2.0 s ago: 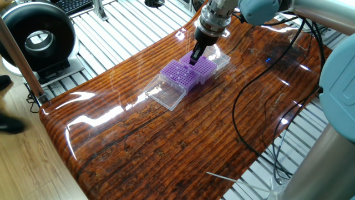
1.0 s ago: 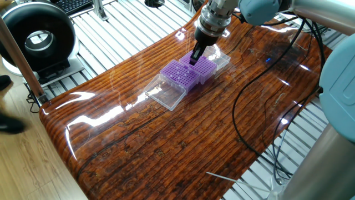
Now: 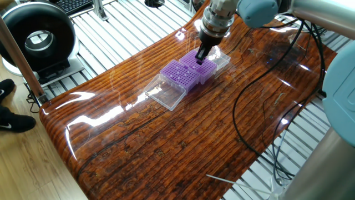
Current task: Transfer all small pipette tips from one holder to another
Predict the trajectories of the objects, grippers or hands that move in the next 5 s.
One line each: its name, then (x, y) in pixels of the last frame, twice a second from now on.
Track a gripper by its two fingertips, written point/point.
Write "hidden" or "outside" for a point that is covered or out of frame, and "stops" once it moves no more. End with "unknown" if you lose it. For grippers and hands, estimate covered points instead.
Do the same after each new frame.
gripper: (197, 65)/(199, 61) (201, 63)/(204, 60) (205, 63)/(208, 60) (208, 65)/(211, 62) (209, 65)/(212, 62) stops

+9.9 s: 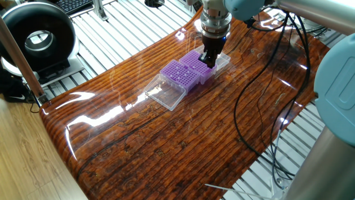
small clear pipette tip: (205, 66) (202, 65) (201, 65) (201, 65) (201, 65) (201, 65) (185, 68) (184, 69) (184, 71) (185, 72) (186, 73)
gripper: (209, 68)/(212, 65) (205, 69)/(208, 67) (201, 67)/(204, 64) (198, 65)/(200, 62) (192, 67)/(195, 64) (187, 68)/(190, 65) (186, 68)/(188, 65) (184, 70)/(187, 66) (184, 72)/(187, 68) stops

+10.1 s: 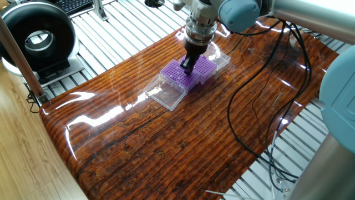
gripper: (186, 74)/(189, 71) (186, 74)/(189, 71) (186, 73)/(188, 71) (187, 72)/(188, 71) (188, 72)/(188, 71) (188, 71)/(188, 71) (189, 70)/(189, 69) (190, 67)/(191, 67) (192, 64)/(192, 64) (196, 60)/(196, 59) (198, 59)/(198, 58)

